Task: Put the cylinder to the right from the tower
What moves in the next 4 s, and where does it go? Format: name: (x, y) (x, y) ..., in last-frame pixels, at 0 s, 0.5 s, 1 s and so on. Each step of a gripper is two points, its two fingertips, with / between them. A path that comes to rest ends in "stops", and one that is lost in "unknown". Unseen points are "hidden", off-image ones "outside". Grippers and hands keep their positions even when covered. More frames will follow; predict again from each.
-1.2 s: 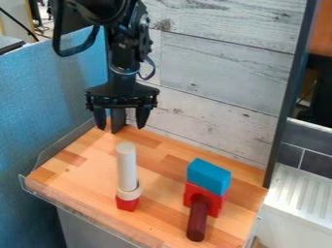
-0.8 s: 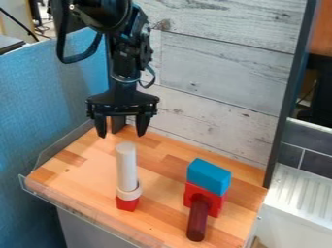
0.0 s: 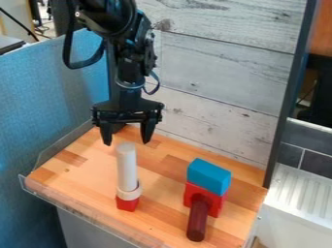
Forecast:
pale wooden cylinder: (127, 167) (128, 167) (132, 167) (134, 137) (149, 123) (179, 133) (186, 140) (188, 145) (189, 148)
beige ring: (129, 189) (129, 189) (129, 189) (154, 191) (170, 192) stops
black robot gripper: (108, 145)/(145, 144) (113, 156)/(148, 155) (120, 158)/(145, 160) (121, 126)/(146, 127) (136, 112)/(160, 112) (166, 125)/(189, 124) (174, 132)/(197, 132) (175, 136)/(201, 137) (175, 139)/(204, 139)

